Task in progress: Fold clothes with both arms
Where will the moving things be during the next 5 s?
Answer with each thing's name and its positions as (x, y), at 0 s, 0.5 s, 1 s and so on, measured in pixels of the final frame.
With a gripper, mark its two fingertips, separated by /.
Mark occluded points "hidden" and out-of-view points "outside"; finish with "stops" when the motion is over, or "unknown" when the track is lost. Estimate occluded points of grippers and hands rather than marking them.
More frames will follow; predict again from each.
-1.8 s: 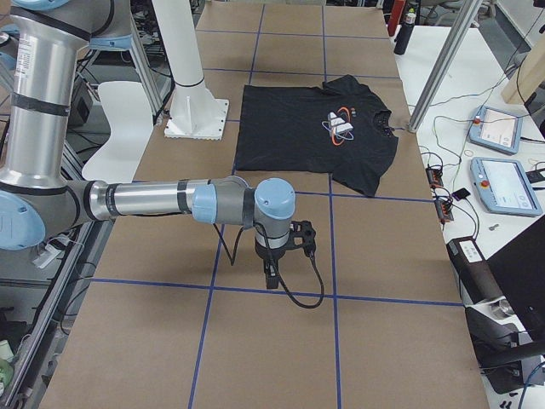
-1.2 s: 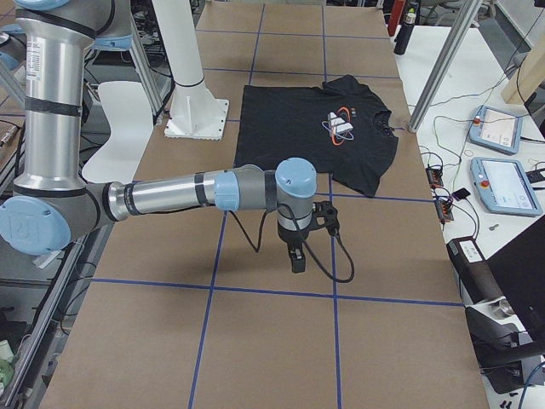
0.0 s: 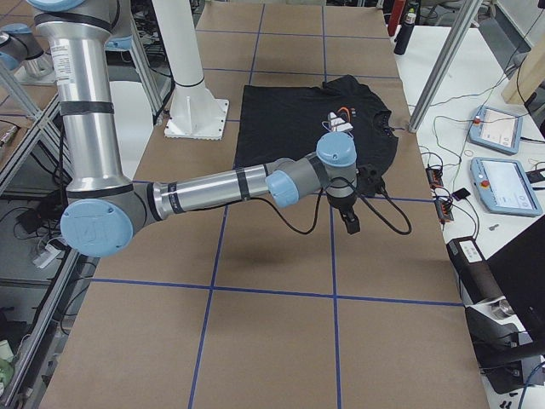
robot's left gripper: outside outside/(332, 0) outside/(331, 3) stops
robot's right gripper: (338, 206)/(351, 231) (355, 177)/(362, 199) (365, 179)/(370, 199) (370, 181)/(374, 197) (370, 186)/(374, 200) (372, 189)/(374, 197) (374, 189)/(374, 189) (375, 169)/(375, 169) (372, 136)/(372, 136) (370, 132)/(370, 132) (367, 131)/(366, 135)

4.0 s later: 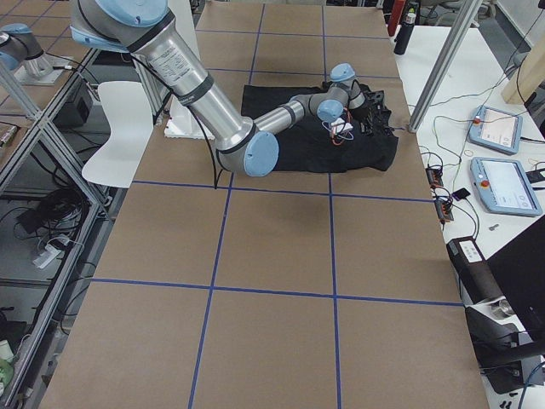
robot's left gripper: outside/(331, 5) outside/(332, 5) outside/(331, 7) (345, 2)/(336, 9) (350, 20)/(345, 26) (355, 45)/(355, 52) (359, 61)/(359, 68) (353, 67)/(354, 75) (350, 73)/(350, 78) (348, 76)/(348, 80) (348, 77)/(348, 80)
robot's right gripper: (372, 136)/(372, 136) (370, 132)/(370, 132) (367, 132)/(366, 135) (368, 116)/(367, 130) (364, 129)/(367, 146) (356, 164)/(363, 185) (348, 183)/(357, 206) (347, 185)/(356, 208) stops

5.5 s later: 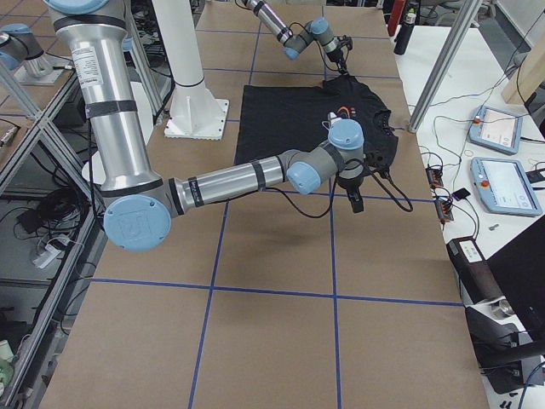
robot's left gripper: (348, 78)/(348, 79) (351, 77)/(351, 77) (355, 75)/(355, 76) (356, 83)/(357, 83) (357, 93)/(357, 93) (356, 95)/(357, 97) (347, 76)/(347, 85) (319, 58)/(316, 64) (291, 62)/(287, 67) (265, 74)/(262, 81) (256, 77)/(253, 84)
robot's right gripper: (347, 187)/(356, 210) (348, 187)/(356, 209) (349, 187)/(357, 209) (349, 186)/(357, 209) (349, 187)/(358, 209) (349, 187)/(357, 210) (350, 172)/(356, 195) (319, 146)/(320, 168) (276, 143)/(273, 162) (254, 150)/(251, 168) (252, 150)/(249, 168)

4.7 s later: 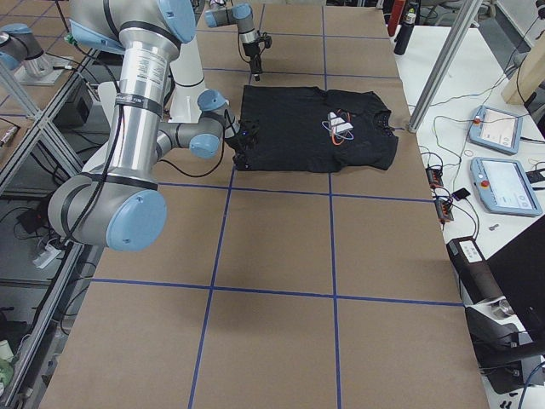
robot's left gripper: (260, 76)/(257, 82) (255, 78)/(252, 85) (248, 83)/(246, 88) (244, 86)/(242, 90) (241, 87)/(239, 90) (244, 85)/(243, 89) (248, 84)/(246, 89) (247, 88)/(246, 92) (248, 89)/(248, 90) (251, 88)/(251, 88) (252, 87)/(252, 88)

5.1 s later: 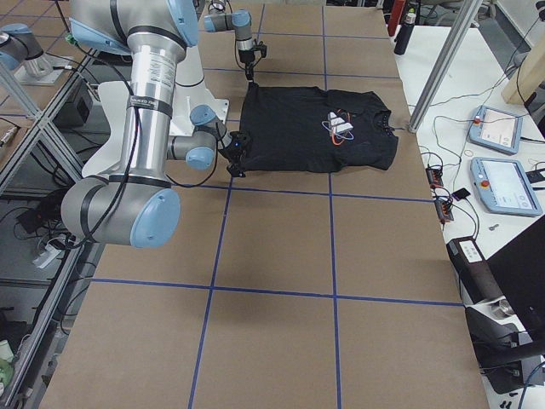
black printed t-shirt: (314, 130) (315, 130) (315, 130) (315, 129) (316, 128) (317, 127) (308, 123) (296, 119) (285, 114) (297, 118) (307, 120)
robot's left gripper: (252, 87)/(252, 88) (254, 87)/(254, 87) (255, 87)/(255, 87) (255, 87)/(255, 87) (255, 87)/(254, 87) (257, 74)/(257, 74) (256, 53)/(256, 53) (235, 40)/(235, 40) (245, 43)/(244, 43) (278, 47)/(278, 47) (307, 47)/(307, 47)
robot's right gripper: (248, 159)/(244, 176) (247, 159)/(244, 173) (244, 164)/(243, 171) (240, 165)/(239, 171) (240, 165)/(240, 165) (252, 148)/(252, 149) (247, 130)/(247, 130) (216, 114)/(216, 115) (232, 112)/(232, 113) (276, 123)/(276, 124) (308, 126)/(308, 126)

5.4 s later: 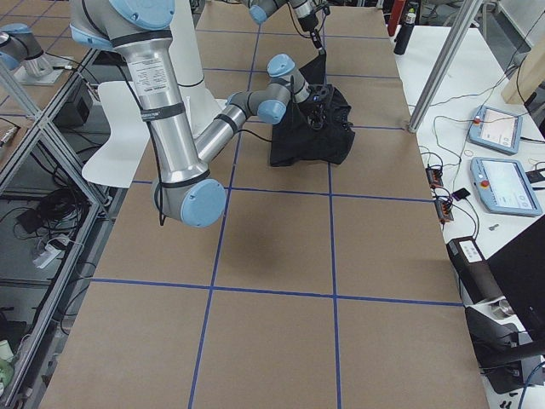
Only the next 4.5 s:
robot's left gripper: (322, 55)/(323, 55) (340, 68)/(340, 68) (345, 79)/(345, 79) (348, 78)/(348, 78) (351, 75)/(351, 75) (352, 73)/(352, 75) (346, 67)/(343, 76) (325, 57)/(319, 65) (302, 69)/(297, 74) (293, 79)/(289, 84)
robot's right gripper: (324, 126)/(324, 126) (336, 134)/(336, 134) (340, 146)/(340, 147) (342, 151)/(342, 151) (344, 154)/(344, 154) (346, 155)/(345, 157) (348, 139)/(345, 153) (345, 134)/(343, 151) stops

